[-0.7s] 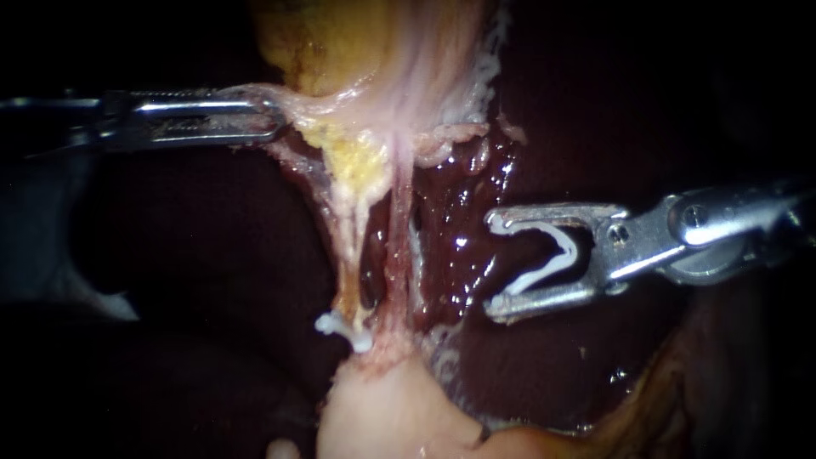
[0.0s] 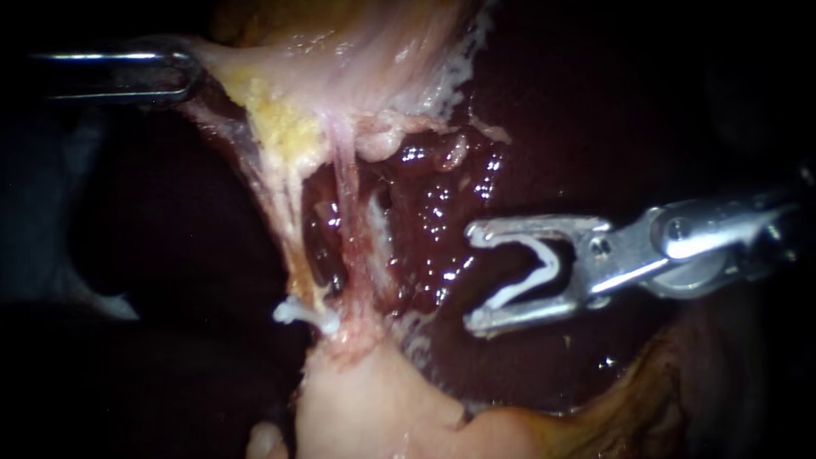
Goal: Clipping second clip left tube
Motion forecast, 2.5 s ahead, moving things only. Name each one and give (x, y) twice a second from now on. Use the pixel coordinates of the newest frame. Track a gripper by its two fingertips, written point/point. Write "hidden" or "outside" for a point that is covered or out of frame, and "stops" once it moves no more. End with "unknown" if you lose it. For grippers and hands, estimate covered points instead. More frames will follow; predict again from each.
white surgical clip: (520, 273) (417, 295) (366, 286) (337, 308) (310, 349) (294, 374)
gallbladder with tubes: (328, 97) (334, 102) (336, 104) (336, 108) (336, 114) (335, 117)
left gripper: (199, 62)/(195, 92) (205, 70)/(201, 100) (208, 73)/(204, 104) (210, 76)/(206, 107) stops
right gripper: (468, 232)/(468, 325) (372, 264)/(369, 348) (326, 260)/(322, 336) (294, 281)/(292, 357) (262, 320)/(263, 397) (242, 343)/(245, 421)

